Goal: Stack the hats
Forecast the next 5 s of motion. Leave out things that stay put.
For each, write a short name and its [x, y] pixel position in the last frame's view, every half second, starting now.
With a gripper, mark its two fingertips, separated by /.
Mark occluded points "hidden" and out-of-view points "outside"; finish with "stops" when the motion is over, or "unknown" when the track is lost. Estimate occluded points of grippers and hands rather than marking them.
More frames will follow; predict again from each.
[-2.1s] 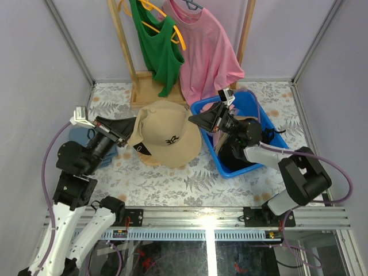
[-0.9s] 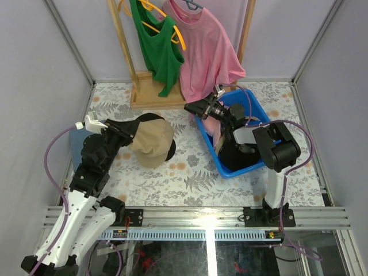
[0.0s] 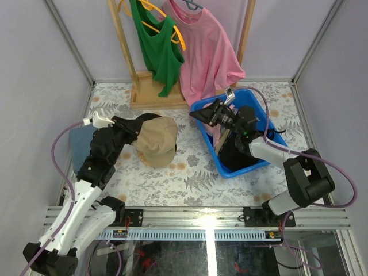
tan baseball cap: [157, 141] [161, 144] [164, 148] [168, 151] [169, 143] [166, 130] [165, 130] [166, 130] [163, 131] [157, 133] [155, 135]
robot's left gripper: [142, 121]/[143, 120] [152, 122]/[154, 120] [160, 124]/[162, 123] [165, 126]/[167, 125] [167, 120]/[168, 119] [155, 104]/[157, 103] [152, 111]/[154, 110] [152, 112]/[155, 111] [149, 117]/[152, 116] [142, 125]/[144, 123] [137, 129]/[139, 128]
robot's right gripper: [190, 113]/[192, 114] [179, 130]/[185, 129] [176, 137]/[184, 135] [181, 139]/[184, 139] [183, 128]/[185, 128] [175, 109]/[177, 109] [172, 108]/[174, 107] [169, 105]/[171, 103] [164, 105]/[167, 104] [159, 111]/[161, 110] [157, 117]/[159, 116]

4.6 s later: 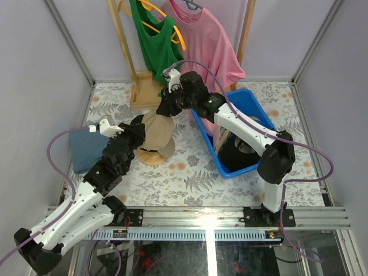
robot's right gripper: [159, 111]/[161, 110] [158, 119]/[160, 118] [163, 117]/[165, 116] [179, 89]/[181, 88] [169, 110]/[180, 105] [165, 122]/[175, 118] [165, 122]/[176, 118] [161, 124]/[172, 120] [159, 128]/[168, 125] [162, 124]/[167, 123] [167, 121]/[171, 120]

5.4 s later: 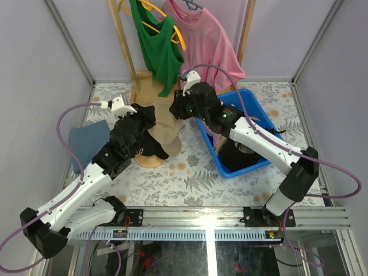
tan baseball cap: [164, 126] [157, 131] [151, 134] [147, 136] stops
robot's left gripper: [150, 108]/[153, 106] [143, 113]/[146, 111] [134, 127]/[137, 126] [127, 136]/[132, 131] [122, 142]/[130, 133] [121, 142]/[128, 134] [121, 136]/[125, 130] [122, 134]/[125, 130] [122, 141]/[125, 137] [120, 142]/[124, 137] [116, 142]/[122, 133]
robot's right gripper: [171, 109]/[175, 107] [158, 108]/[162, 106] [151, 118]/[156, 116] [149, 121]/[155, 118] [149, 119]/[157, 115] [148, 120]/[156, 115] [150, 122]/[158, 117] [150, 123]/[159, 118] [149, 130]/[158, 124] [150, 129]/[159, 122] [150, 129]/[161, 121]

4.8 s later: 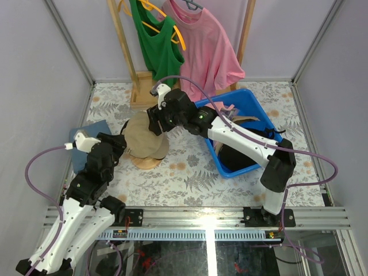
pink baseball cap: [216, 120] [216, 120] [216, 120] [216, 120] [216, 120] [216, 120] [215, 121] [214, 122] [214, 122] [213, 120] [216, 113]
robot's left gripper: [117, 142]/[123, 135] [114, 141]/[122, 132] [111, 140]/[119, 130] [110, 139]/[118, 129] [117, 132]/[127, 122] [139, 125]/[150, 119] [143, 122]/[154, 118] [143, 121]/[155, 117] [143, 121]/[155, 117] [143, 120]/[154, 115] [147, 118]/[159, 115]
robot's right gripper: [150, 129]/[161, 121] [151, 127]/[162, 119] [152, 123]/[164, 116] [155, 118]/[168, 110] [175, 112]/[189, 105] [213, 109]/[226, 107] [215, 120]/[222, 119] [214, 122]/[218, 122] [213, 124]/[215, 124] [216, 122]/[216, 122] [223, 112]/[223, 112]

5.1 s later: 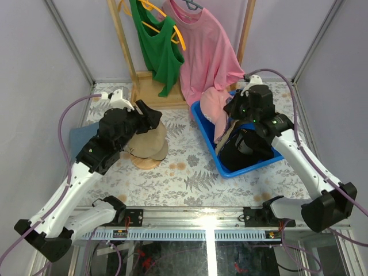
pink baseball cap: [216, 110] [225, 102] [223, 95] [220, 91] [213, 87] [189, 105] [174, 113] [162, 116] [152, 108] [148, 97] [151, 90]
robot's left gripper: [150, 116]/[162, 113] [164, 115]/[176, 114] [178, 119]/[190, 120] [172, 115]/[186, 115] [158, 112]/[171, 110] [164, 118]/[170, 119] [165, 124]/[163, 131] [158, 133]/[157, 134] [155, 127]/[155, 127] [157, 111]/[157, 111] [160, 108]/[160, 108]
robot's right gripper: [226, 108]/[226, 108] [237, 101]/[237, 101] [240, 94]/[240, 94] [240, 89]/[240, 89] [238, 87]/[238, 87] [223, 104]/[223, 104] [207, 109]/[207, 109] [200, 107]/[200, 107] [192, 104]/[191, 105] [195, 115]/[195, 118] [188, 121]/[187, 125]

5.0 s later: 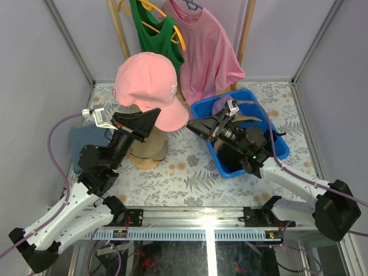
pink baseball cap: [151, 90] [144, 89] [147, 95] [142, 94] [137, 103] [133, 112] [130, 116] [128, 115] [126, 111] [158, 72] [156, 71]
robot's left gripper: [160, 108]/[160, 108] [158, 108]/[158, 108] [157, 113]/[158, 113] [154, 111]/[154, 111] [147, 122]/[148, 123] [148, 131]/[148, 131] [147, 136]/[148, 136] [145, 134]/[146, 134] [145, 132]/[145, 132] [141, 126]/[140, 123] [134, 130]/[130, 121]
robot's right gripper: [188, 121]/[187, 125] [181, 119]/[180, 123] [179, 119]/[177, 122] [174, 117]/[173, 117] [169, 120]/[169, 120] [168, 124]/[168, 124] [167, 126]/[167, 126] [165, 122]/[165, 122] [165, 120]/[165, 120] [188, 91]/[188, 91] [188, 89]/[188, 89]

